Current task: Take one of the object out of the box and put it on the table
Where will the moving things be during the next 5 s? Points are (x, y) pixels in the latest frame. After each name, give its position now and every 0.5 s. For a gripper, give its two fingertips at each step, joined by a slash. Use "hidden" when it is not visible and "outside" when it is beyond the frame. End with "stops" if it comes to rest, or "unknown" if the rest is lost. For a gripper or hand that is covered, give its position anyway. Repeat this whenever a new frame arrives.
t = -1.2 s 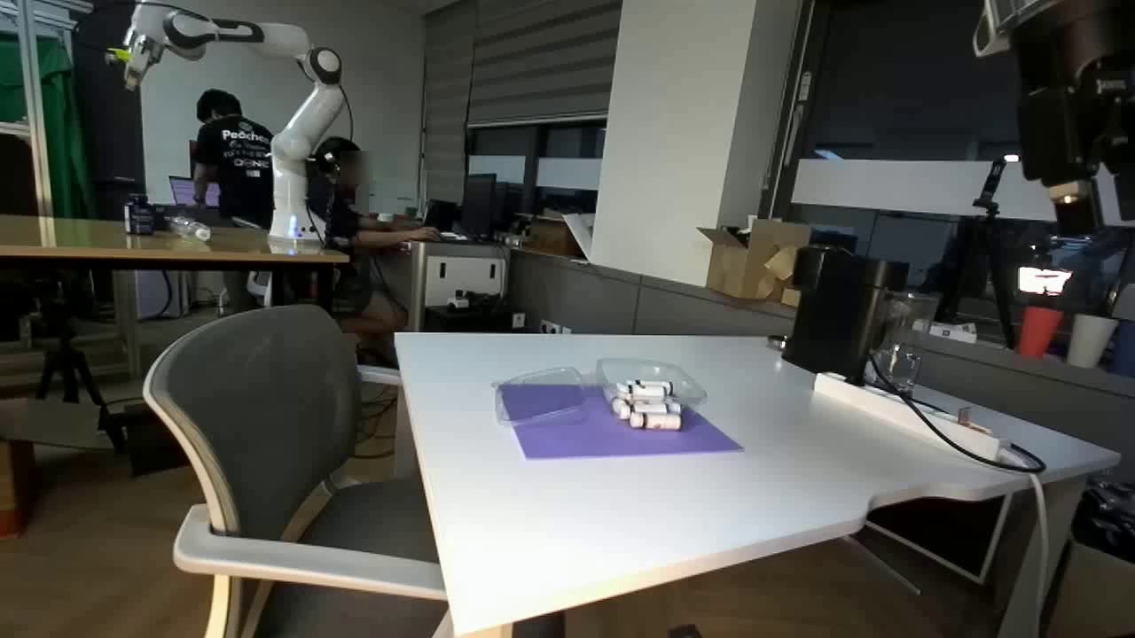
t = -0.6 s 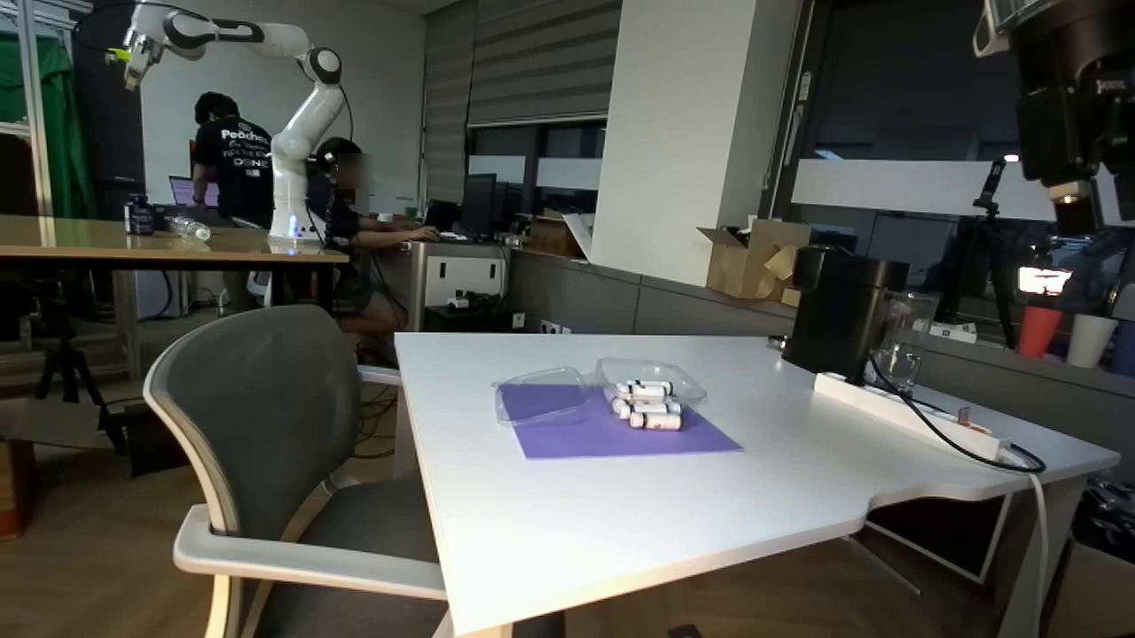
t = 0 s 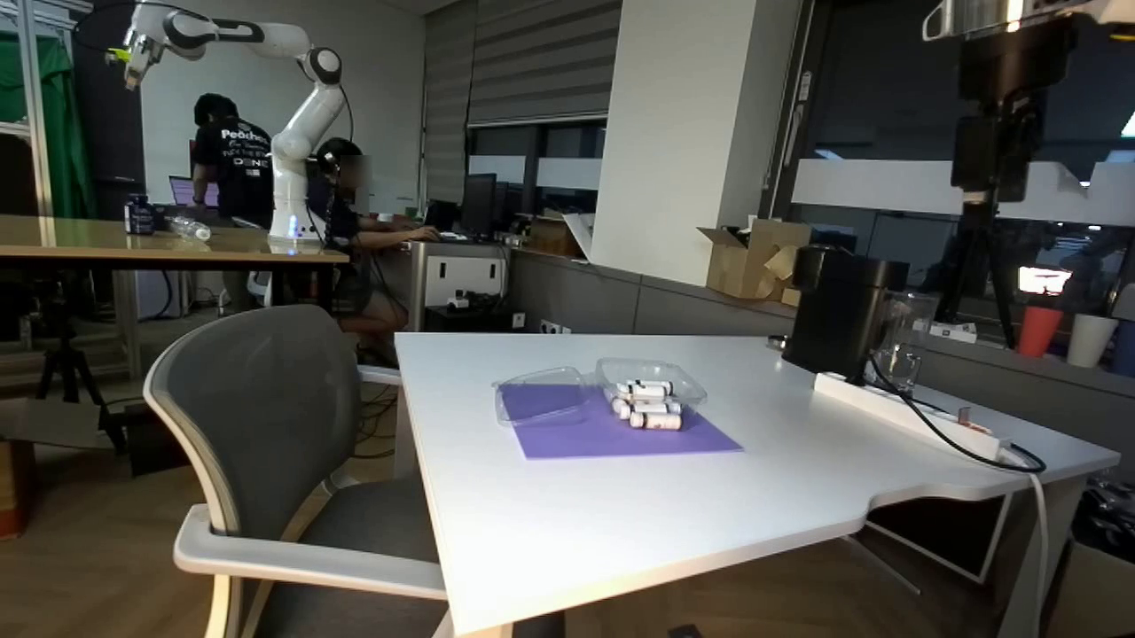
small white tube with dark band: (640, 392) (640, 392) (640, 392) (640, 392) (640, 392) (640, 392) (640, 392) (640, 392) (642, 392) (643, 393) (660, 373)
black robot gripper: (1007, 202)/(970, 191) (885, 235)/(858, 221) (763, 268)/(746, 251) (731, 297)/(712, 278) (712, 325)/(689, 304) (695, 352)/(668, 329) (687, 374)/(660, 350) (679, 394)/(652, 369) (668, 396)/(649, 377) (658, 398)/(646, 385) (668, 378)/(661, 368)

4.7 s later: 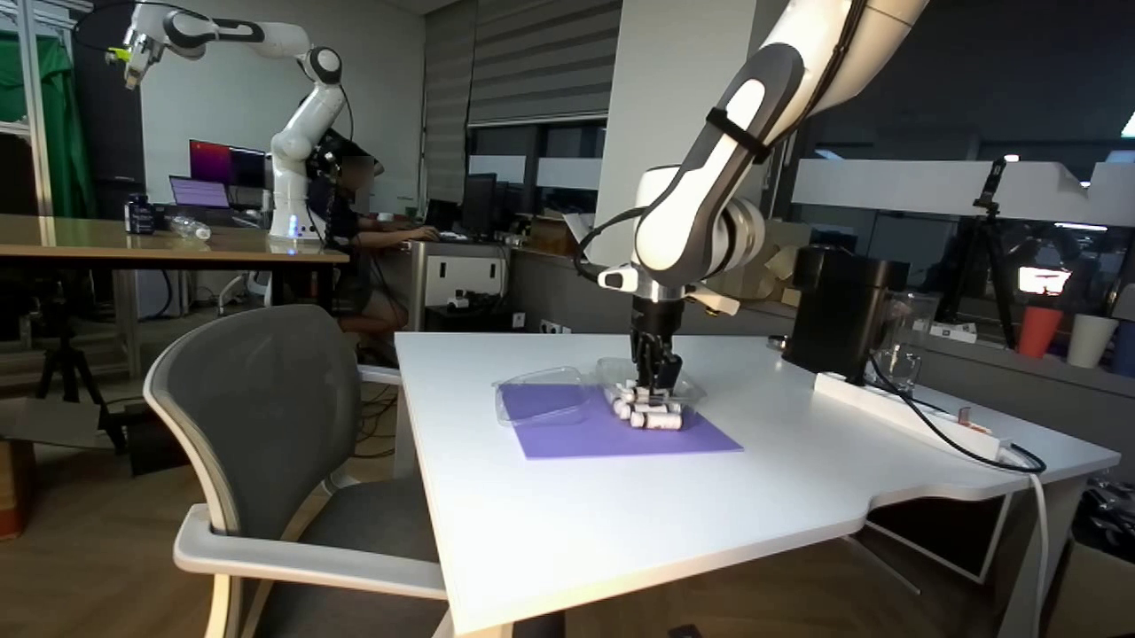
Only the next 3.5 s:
small white tube with dark band: (644, 393) (667, 362) (691, 331) (711, 335) (729, 362) (747, 388) (742, 396) (733, 400)
black robot gripper: (654, 399)/(645, 388) (675, 368)/(669, 358) (696, 337)/(693, 328) (712, 340)/(714, 332) (726, 366)/(734, 359) (740, 392)/(753, 386) (732, 389)/(757, 390) (718, 379)/(757, 387)

